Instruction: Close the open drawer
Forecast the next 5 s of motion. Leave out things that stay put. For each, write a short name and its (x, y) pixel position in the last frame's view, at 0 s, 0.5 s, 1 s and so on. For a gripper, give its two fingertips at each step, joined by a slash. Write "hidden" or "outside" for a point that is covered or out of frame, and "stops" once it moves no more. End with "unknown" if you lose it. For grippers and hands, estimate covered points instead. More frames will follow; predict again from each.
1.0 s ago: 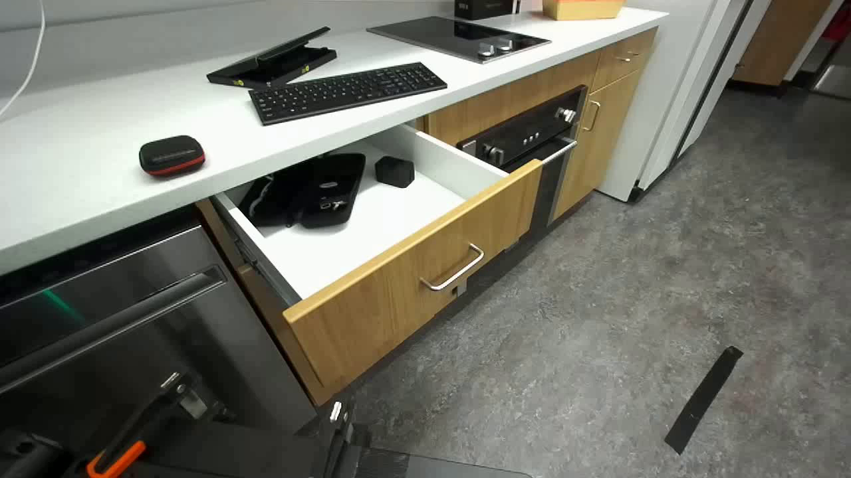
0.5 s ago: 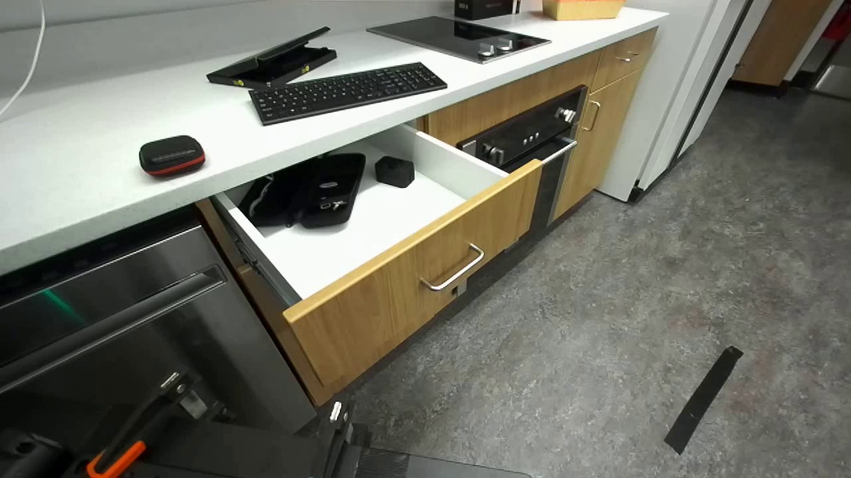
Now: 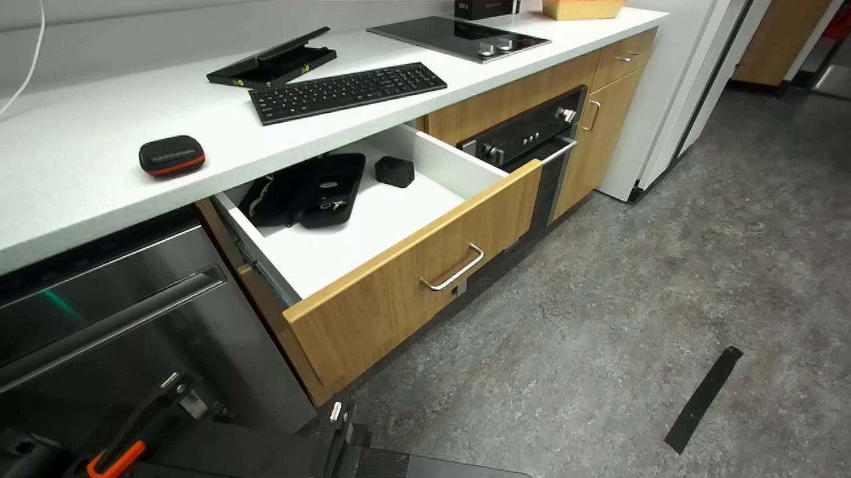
wooden drawer with metal handle: (383, 242) (383, 242) (383, 242) (383, 242) (383, 242) (377, 237) (365, 230) (352, 222) (339, 214) (334, 211) (323, 204)
black zippered case: (304, 190) (304, 190) (304, 190) (304, 190) (304, 190) (301, 187) (292, 180) (281, 172) (270, 164) (266, 161) (255, 153)
small black box: (395, 171) (395, 171) (395, 171) (395, 171) (395, 171) (390, 169) (381, 163) (370, 156) (358, 149) (354, 146) (343, 139)
robot gripper: outside (399, 100)/(513, 118) (417, 133)/(515, 153) (453, 192)/(527, 215) (496, 242)/(555, 270) (496, 255)/(542, 285) (472, 243)/(511, 272) (451, 231)/(491, 257) (431, 219)/(470, 242) (423, 222)/(460, 244) (402, 212)/(435, 235)

